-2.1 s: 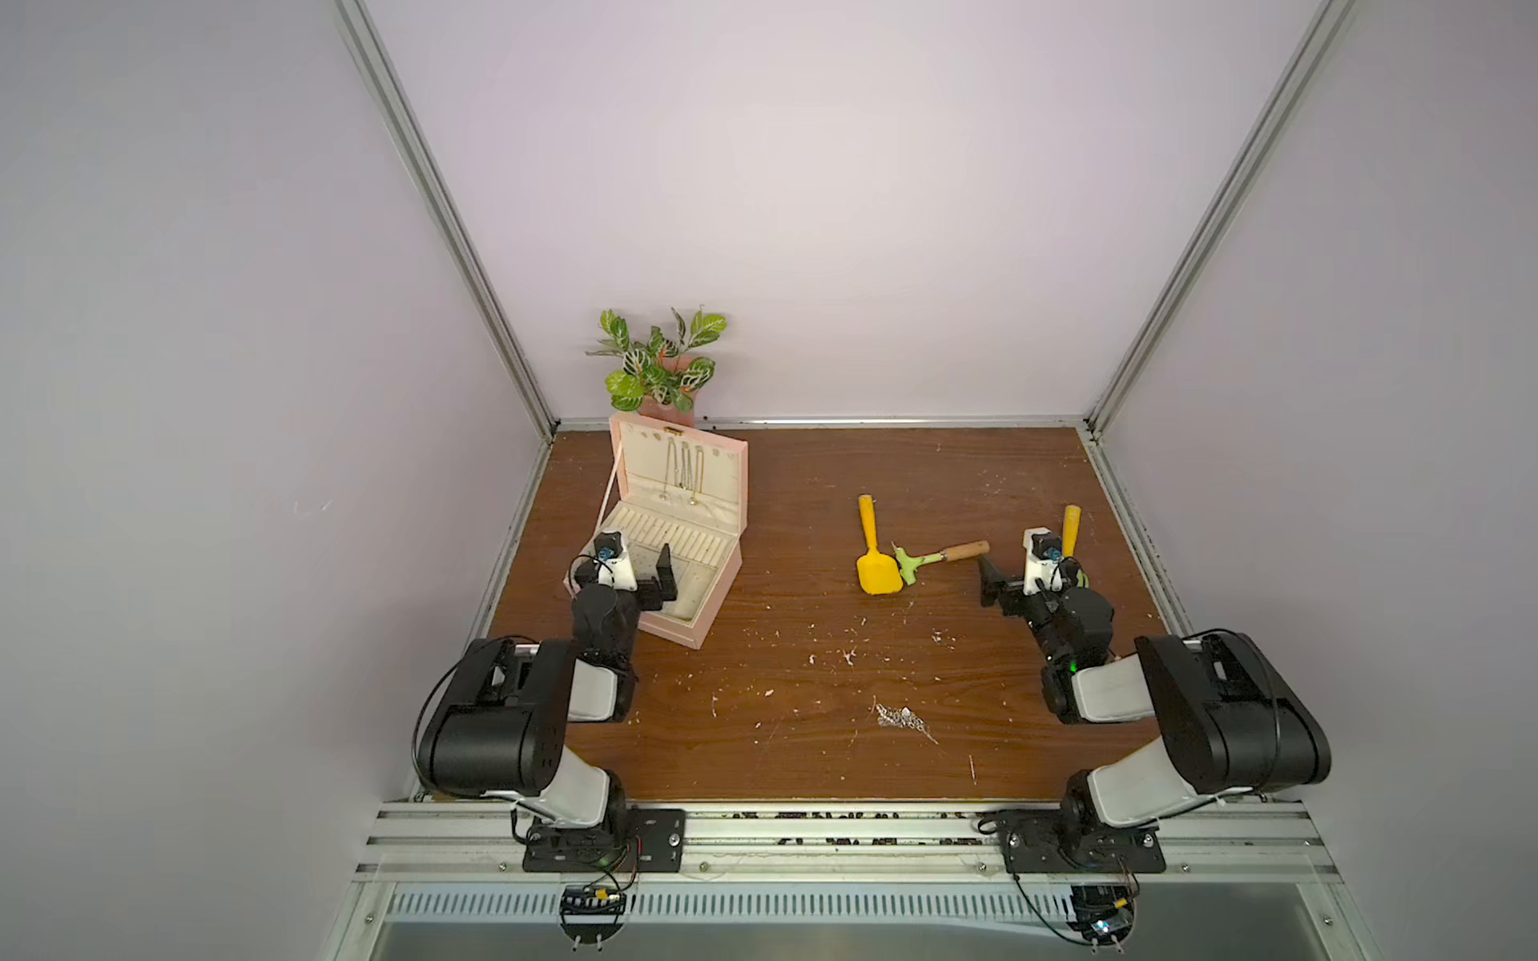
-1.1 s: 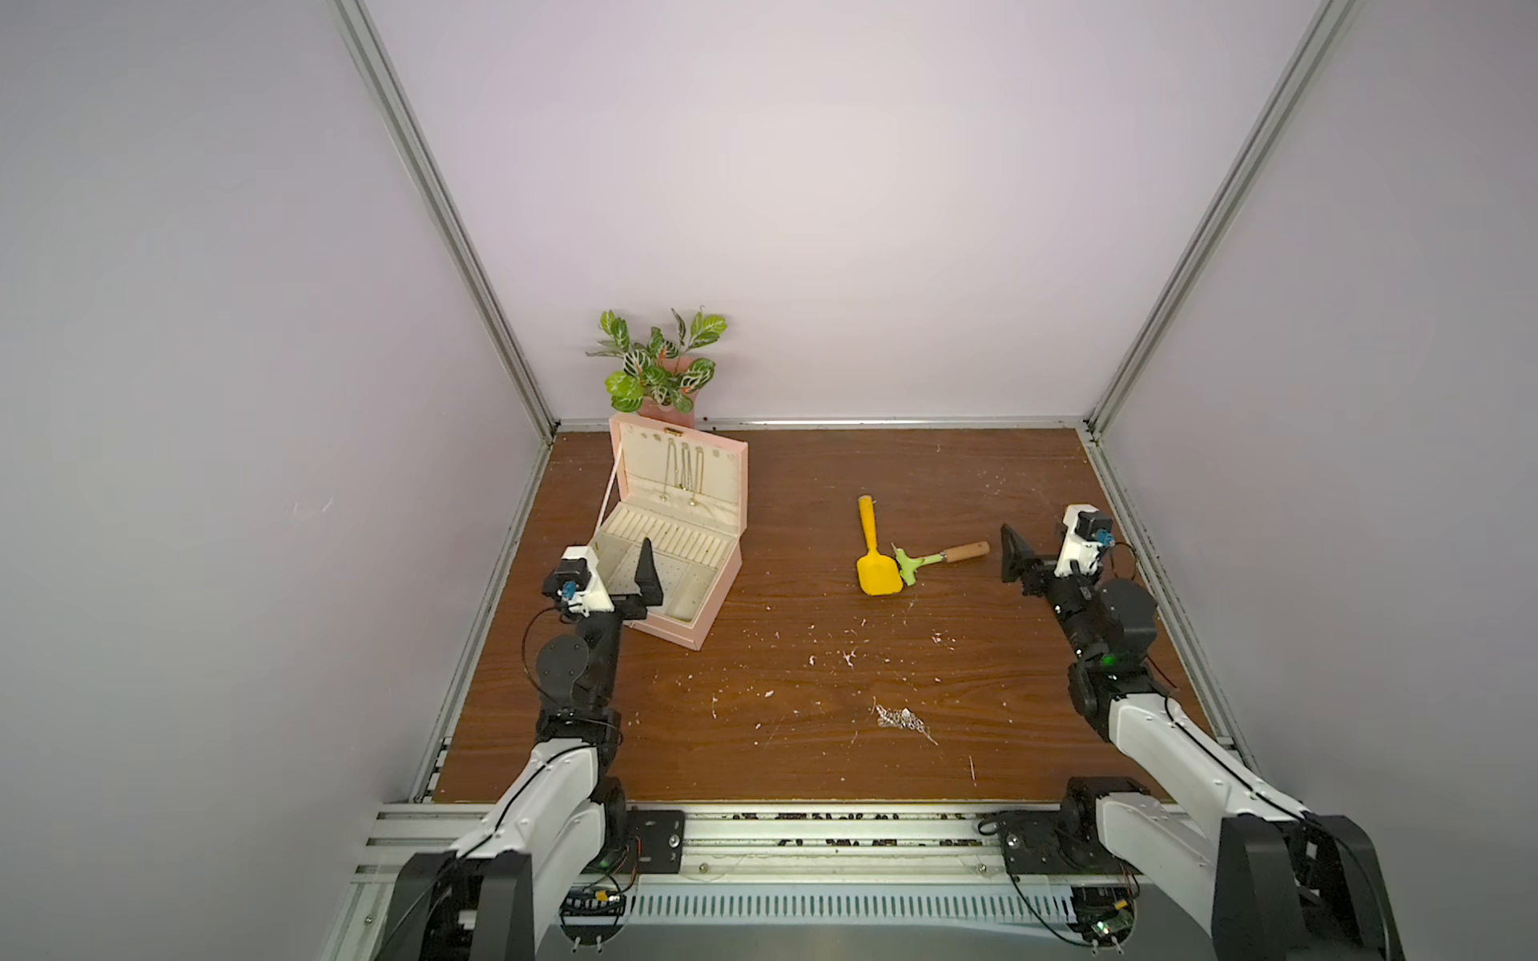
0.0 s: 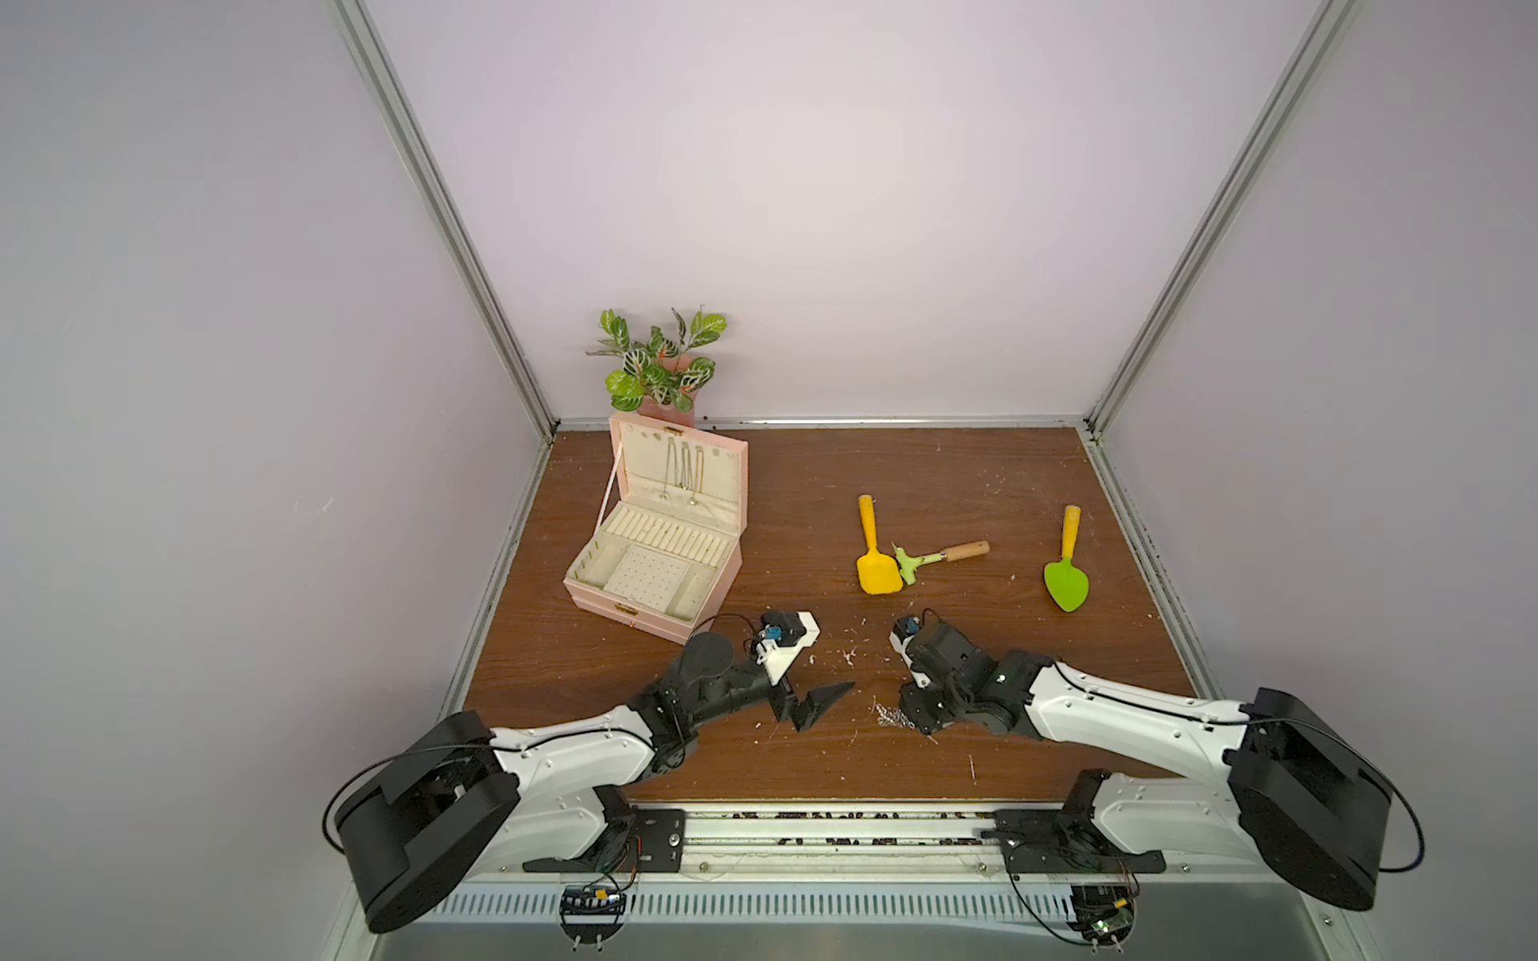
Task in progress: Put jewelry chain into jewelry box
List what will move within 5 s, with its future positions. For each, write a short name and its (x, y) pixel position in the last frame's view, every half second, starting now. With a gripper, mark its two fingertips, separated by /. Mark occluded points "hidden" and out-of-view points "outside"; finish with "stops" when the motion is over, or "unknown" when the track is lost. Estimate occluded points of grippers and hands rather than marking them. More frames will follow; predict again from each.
silver jewelry chain: (901, 718) (901, 718) (901, 718) (901, 718) (900, 716) (891, 694) (879, 633) (876, 610) (871, 594) (869, 592) (876, 612)
robot's left gripper: (822, 626)/(852, 685) (822, 629)/(851, 687) (822, 629)/(851, 688) (822, 630)/(851, 687) (823, 630)/(852, 688) (836, 629)/(862, 679) (853, 618)/(877, 661) (857, 615)/(884, 659) (852, 611)/(876, 646) (869, 624)/(872, 630) (857, 632)/(857, 632)
robot's right gripper: (896, 700)/(911, 694) (891, 707)/(902, 701) (895, 707)/(895, 707) (901, 711)/(901, 711) (896, 692)/(896, 692) (887, 640)/(887, 640) (887, 597)/(887, 597) (884, 557)/(884, 557) (880, 540)/(880, 540) (874, 541)/(874, 541) (899, 538)/(899, 538)

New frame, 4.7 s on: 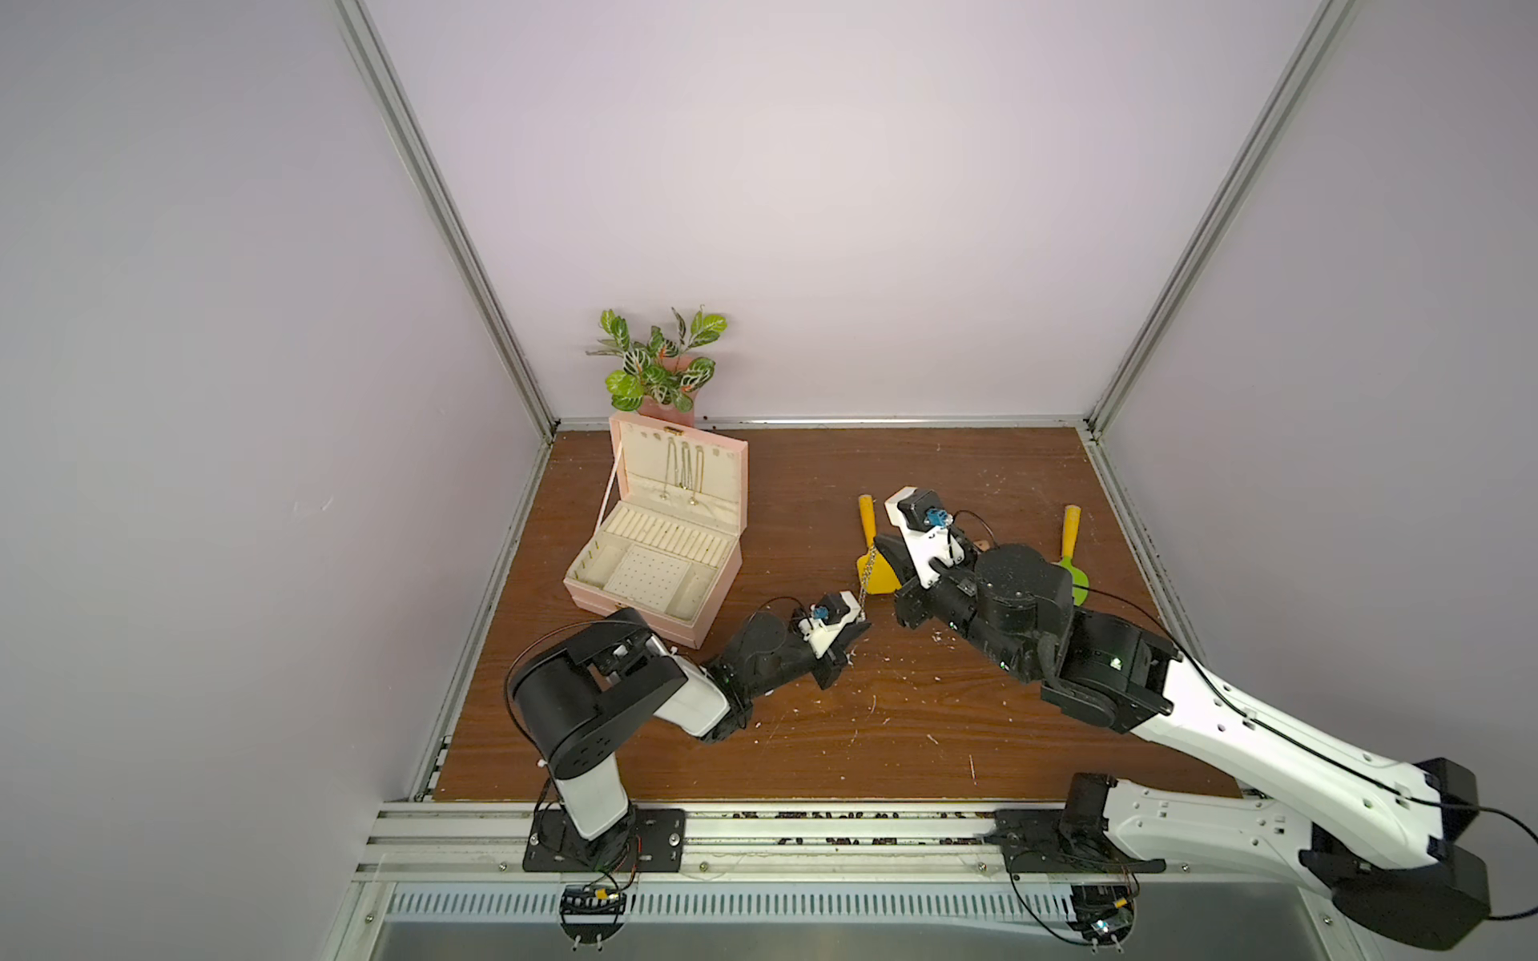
silver jewelry chain: (868, 589) (881, 628) (884, 651) (877, 649) (894, 646) (892, 649) (892, 637) (891, 627) stops
robot's left gripper: (869, 625)/(869, 626) (862, 625)/(862, 625) (873, 625)/(873, 625) (886, 630)/(886, 630) (902, 632)/(902, 632) (902, 633)/(902, 634) (893, 638)/(893, 639) (879, 650)/(881, 653) (864, 627)/(884, 657) (728, 529)/(769, 545) (574, 553)/(617, 544)
robot's right gripper: (876, 540)/(876, 540) (917, 582)/(917, 582) (897, 662)/(923, 644) (882, 661)/(907, 627) (873, 658)/(893, 631) (877, 641)/(888, 627) (890, 622)/(891, 621) (896, 599)/(896, 599) (890, 605)/(891, 604) (886, 592)/(886, 592) (878, 598)/(879, 597)

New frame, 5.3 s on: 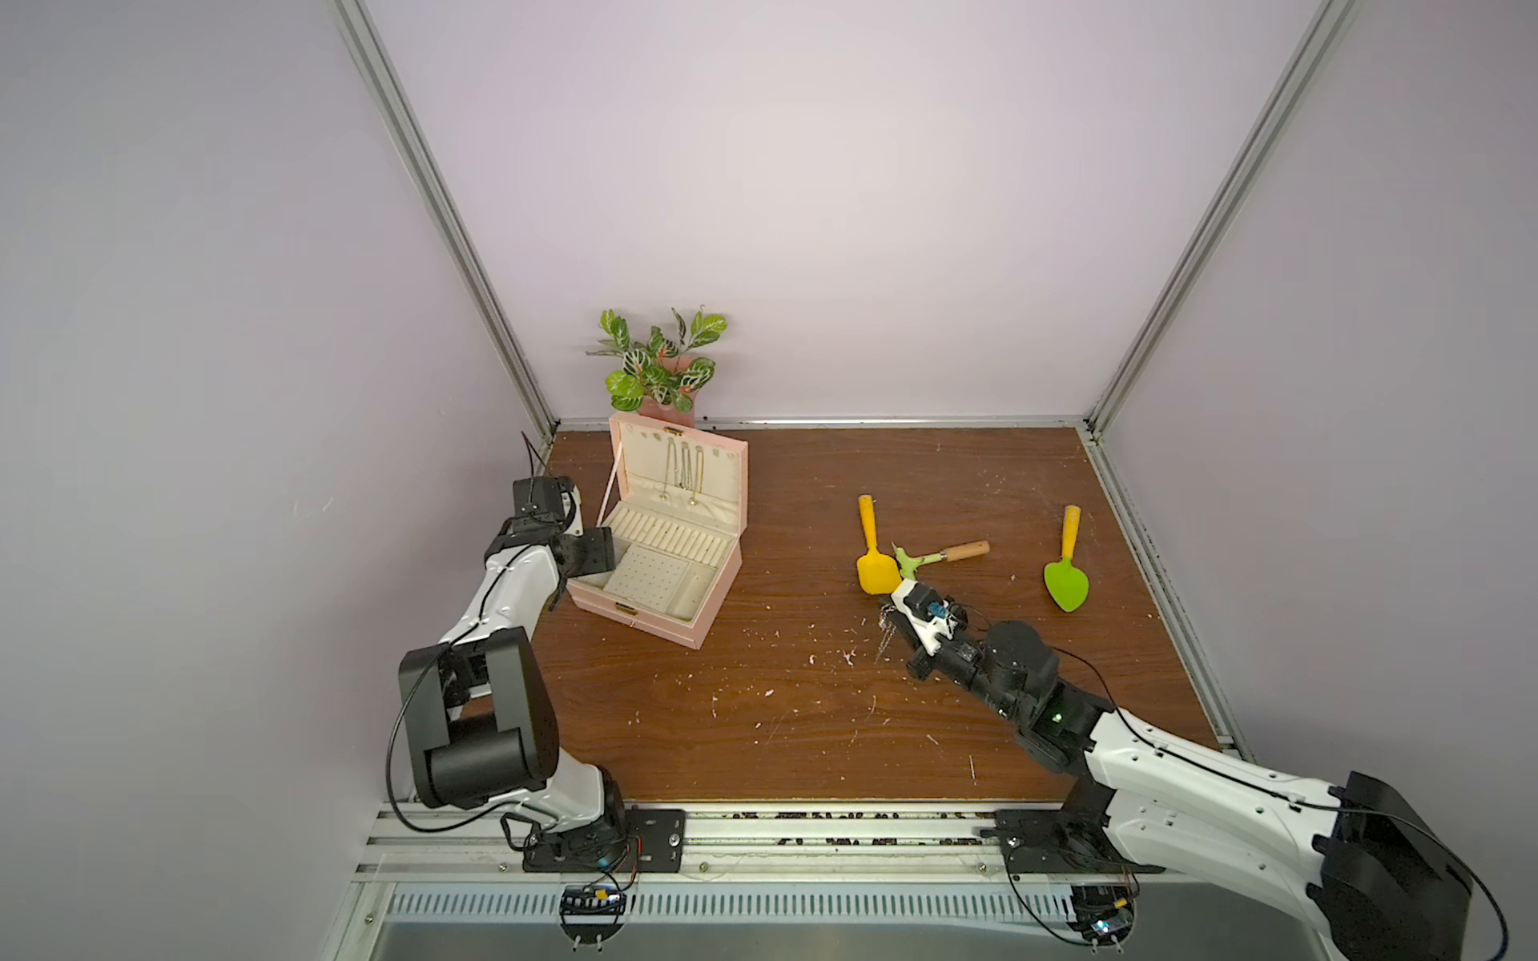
silver jewelry chain: (887, 625) (889, 627) (896, 625) (901, 622) (911, 617) (920, 611) stops
pink jewelry box: (663, 531) (663, 531) (695, 517) (783, 577) (797, 587) (811, 597) (824, 608) stops
robot's left gripper: (564, 556)/(608, 550) (585, 554)/(599, 553) (631, 565)/(635, 565) (707, 619)/(709, 619) (743, 654)/(754, 654) (762, 567)/(794, 580) (855, 534)/(869, 553) (866, 529)/(874, 542) (871, 510)/(879, 524) stops
robot's right gripper: (877, 601)/(878, 601) (881, 603)/(881, 603) (888, 601)/(889, 601) (891, 598)/(892, 598) (907, 589)/(907, 589) (914, 585)/(914, 585) (922, 581)/(922, 581) stops

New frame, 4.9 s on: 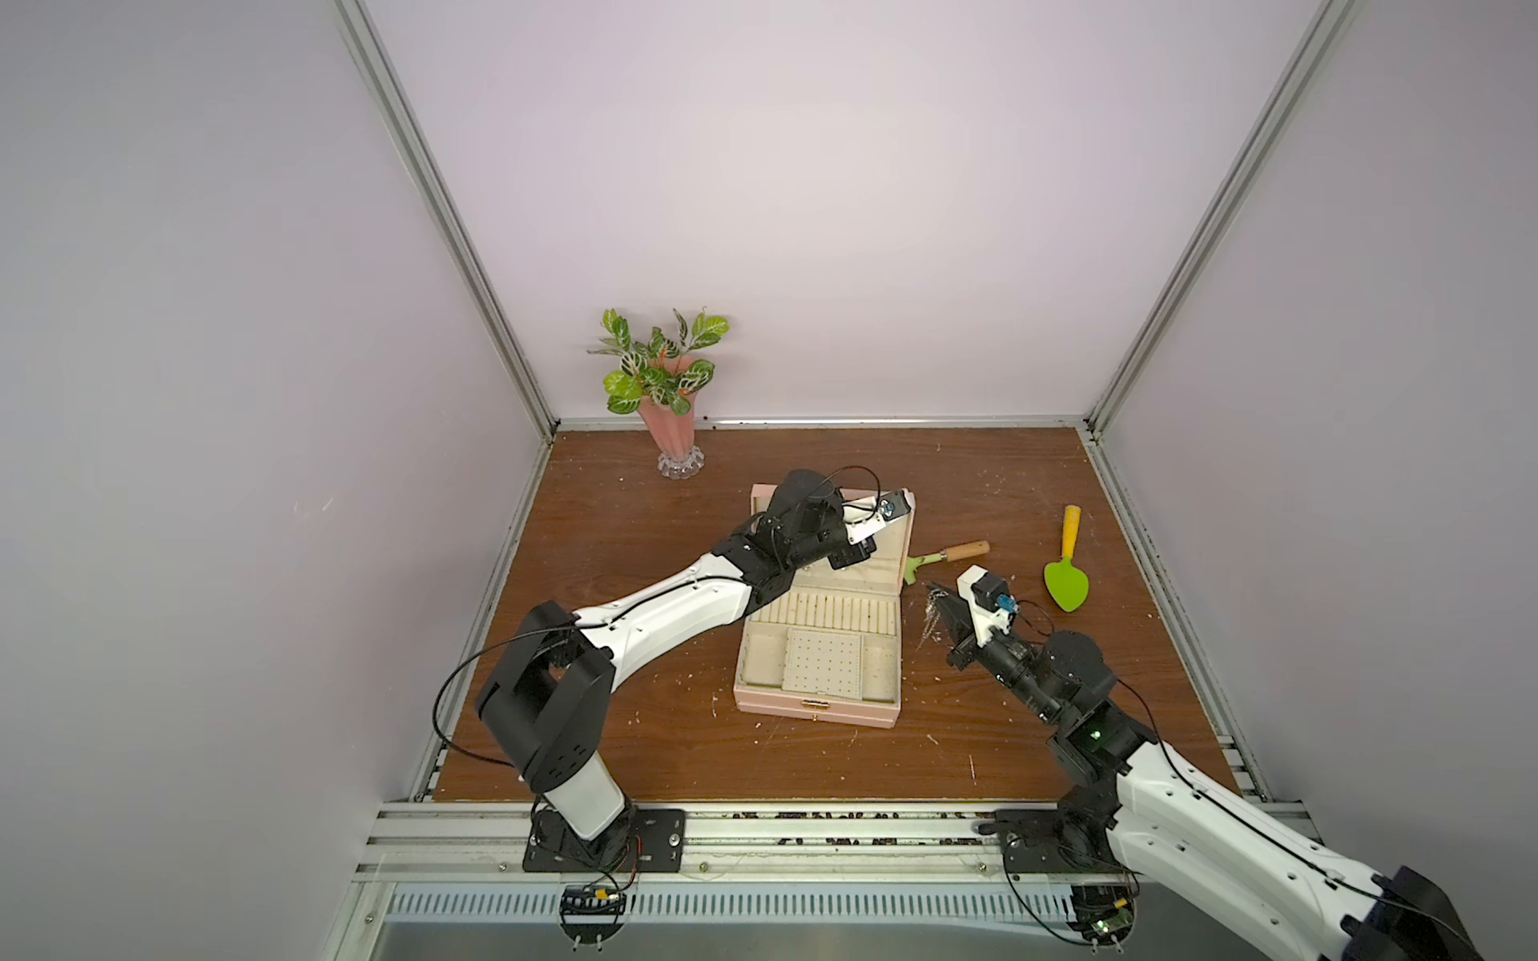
silver jewelry chain: (930, 613) (932, 613) (932, 613) (927, 608) (917, 600) (907, 592) (900, 587) (894, 584) (889, 570) (884, 557) (880, 543)
robot's left gripper: (883, 510)/(885, 514) (880, 521)/(880, 521) (878, 526)/(878, 526) (878, 525)/(879, 529) (867, 517)/(880, 545) (856, 565)/(882, 604) (882, 576)/(901, 606) (892, 583)/(898, 591) (874, 565)/(875, 566) (873, 533)/(874, 534) (865, 521)/(866, 522)
robot's right gripper: (927, 586)/(928, 585) (927, 588)/(927, 588) (927, 588)/(928, 588) (927, 588)/(928, 588) (927, 585)/(928, 584) (909, 566)/(909, 566) (889, 567)/(889, 566) (885, 569)/(886, 569) (878, 554)/(878, 553) (879, 535)/(881, 533) (882, 520)/(886, 518)

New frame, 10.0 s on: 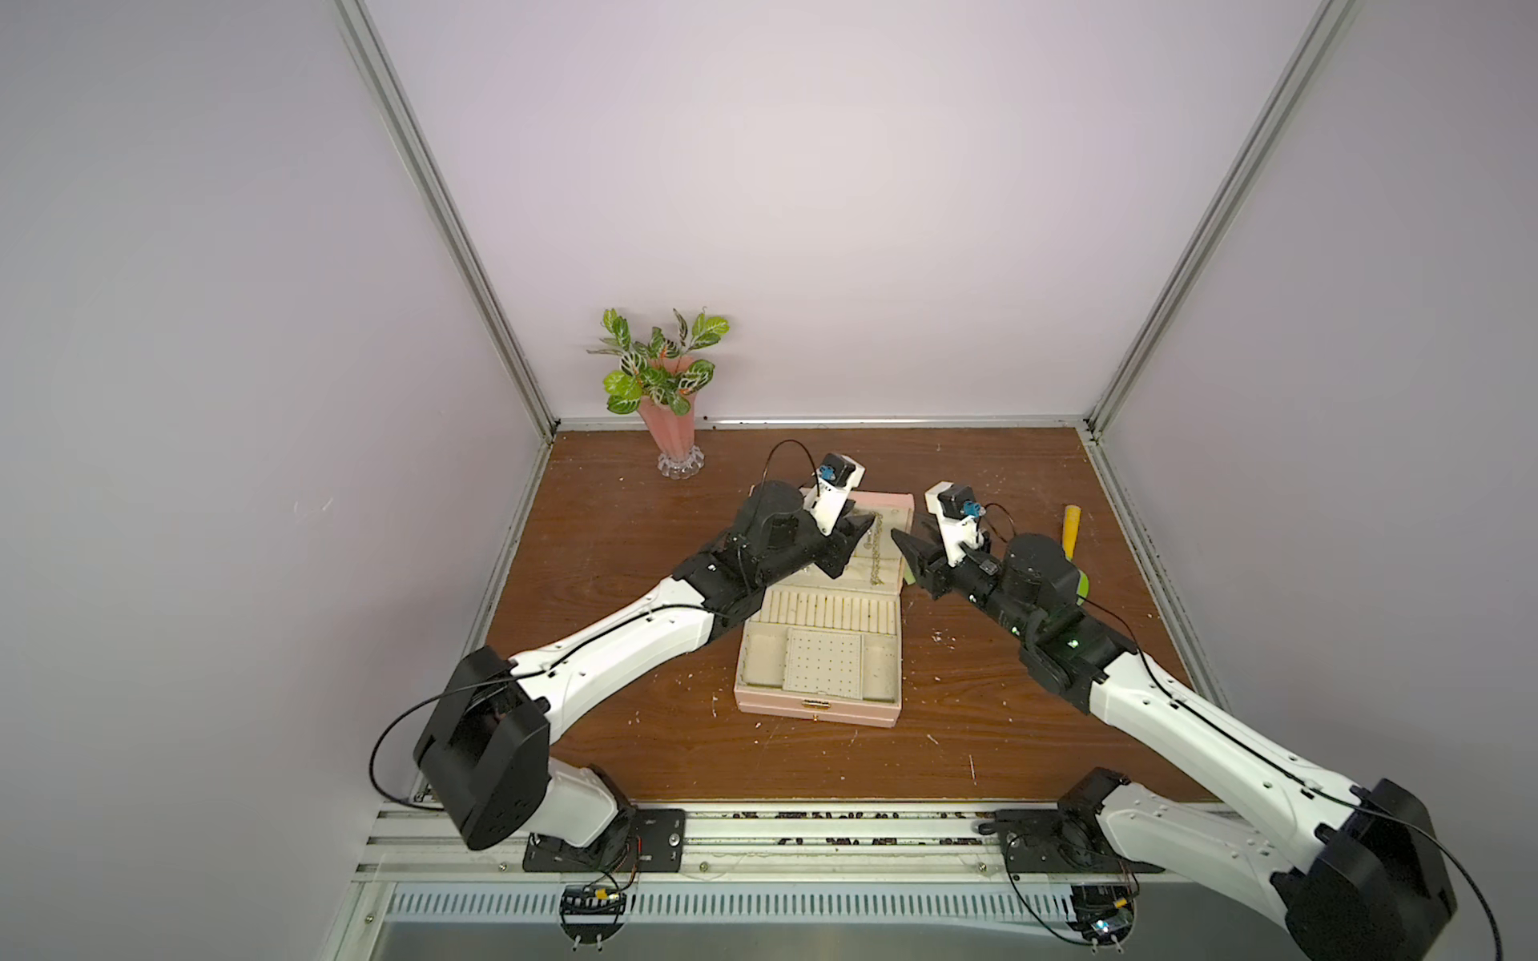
robot's left gripper: (854, 505)/(871, 519) (827, 553)/(847, 575) (823, 565)/(842, 589) (818, 562)/(837, 586) (819, 562)/(838, 586) (818, 563)/(837, 586) (821, 564)/(838, 591) (852, 570)/(860, 593) (852, 557)/(858, 577) (849, 559)/(851, 564) (843, 565)/(846, 570)
robot's right gripper: (895, 529)/(916, 515) (877, 521)/(911, 475) (872, 516)/(891, 472) (876, 514)/(887, 485) (878, 508)/(886, 484) (881, 502)/(885, 489) (874, 507)/(889, 471) (905, 550)/(939, 510) (907, 574)/(943, 536) (904, 578)/(940, 542) (910, 563)/(939, 549)

